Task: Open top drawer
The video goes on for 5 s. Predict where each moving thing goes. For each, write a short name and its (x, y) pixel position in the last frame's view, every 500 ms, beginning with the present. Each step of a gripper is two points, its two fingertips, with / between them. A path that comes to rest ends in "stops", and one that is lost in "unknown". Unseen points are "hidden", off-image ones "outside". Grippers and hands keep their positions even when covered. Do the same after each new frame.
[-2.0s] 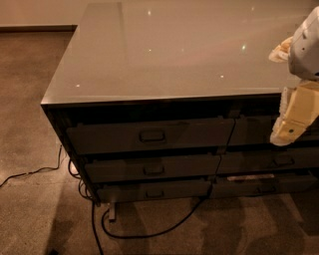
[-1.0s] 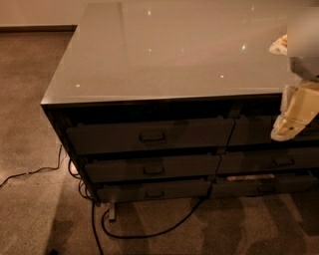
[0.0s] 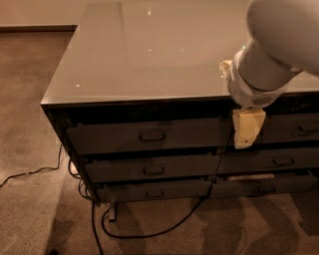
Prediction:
robot gripper: (220, 67)/(239, 147) (209, 78)/(231, 152) (200, 88)/(222, 157) (183, 107)/(208, 169) (174, 113)/(200, 172) (179, 117)/(200, 172) (182, 116)/(198, 168) (176, 117)/(192, 166) (173, 118)/(188, 167) (177, 116)/(191, 164) (179, 116)/(192, 163)

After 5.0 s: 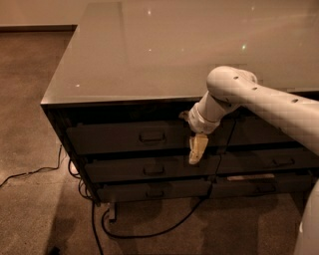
grey drawer with metal handle: (151, 135) (151, 135) (151, 138) (151, 141) (151, 142) (151, 143) (151, 142) (151, 137) stops
robot gripper: (179, 116)/(192, 163) (178, 118)/(188, 164) (175, 125)/(182, 158) (173, 132)/(178, 151) (175, 137)/(178, 150) (176, 142)/(179, 149) (174, 139)/(180, 157) (175, 121)/(189, 166) (177, 110)/(192, 158) (174, 113)/(188, 160) (173, 118)/(183, 163)

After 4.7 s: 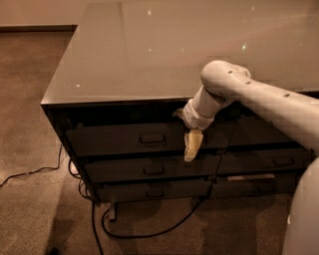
grey drawer with metal handle: (151, 136) (151, 137) (151, 140) (152, 145) (152, 149) (152, 149) (152, 148) (151, 145) (151, 143) (151, 144) (152, 151)
green chip bag: (145, 108) (145, 109) (145, 112) (146, 119) (147, 124) (147, 125) (146, 123) (146, 119) (146, 117) (146, 118) (146, 127)
robot gripper: (173, 115)/(187, 160) (173, 119)/(182, 165) (172, 126)/(177, 159) (175, 136)/(177, 153) (178, 142)/(180, 157) (178, 143)/(181, 158) (176, 139)/(179, 156) (173, 133)/(178, 161) (170, 129)/(183, 180) (170, 133)/(182, 185) (172, 146)/(179, 182)

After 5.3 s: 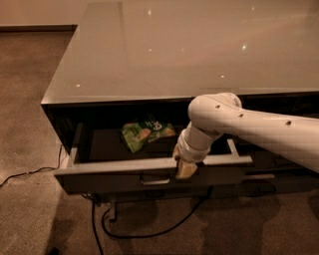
grey drawer with metal handle: (153, 157) (153, 161) (153, 160) (153, 159) (153, 159) (153, 159) (153, 159) (153, 162) (153, 169) (154, 173) (154, 173)
green chip bag: (147, 134) (147, 138) (147, 137) (147, 135) (147, 135) (147, 135) (147, 135) (148, 140) (149, 148) (149, 153) (149, 153)
robot gripper: (174, 157)/(178, 178) (177, 164)/(180, 185) (179, 160)/(183, 181) (179, 142)/(189, 191) (181, 134)/(193, 195) (181, 144)/(194, 203) (181, 154)/(195, 212) (192, 164)/(200, 210) (203, 176)/(208, 206) (210, 184)/(213, 204) (210, 184)/(212, 204)

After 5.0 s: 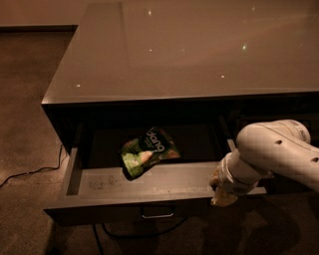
robot gripper: (210, 184)/(212, 204) (213, 184)/(215, 206) (217, 172)/(218, 212) (221, 155)/(222, 218) (217, 148)/(217, 206) (209, 145)/(210, 183) (199, 149)/(199, 159) (194, 156)/(195, 160) (189, 164)/(191, 169) (187, 172)/(189, 177) (190, 180)/(191, 186)

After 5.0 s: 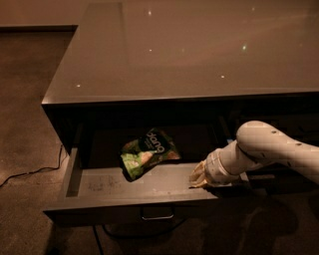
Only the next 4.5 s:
grey drawer with metal handle: (154, 174) (154, 178) (154, 181) (154, 185) (155, 188) (156, 190) (156, 193) (155, 195) (156, 200) (156, 205)
green chip bag: (149, 154) (149, 158) (148, 162) (149, 166) (150, 169) (150, 172) (150, 177) (150, 180) (150, 191) (151, 201)
robot gripper: (190, 180)/(191, 186) (194, 185)/(195, 191) (193, 186)/(195, 192) (197, 191)/(199, 198) (201, 196)/(203, 204) (203, 203)/(206, 211) (203, 210)/(206, 219) (202, 206)/(207, 223) (203, 193)/(210, 236) (203, 181)/(214, 250)

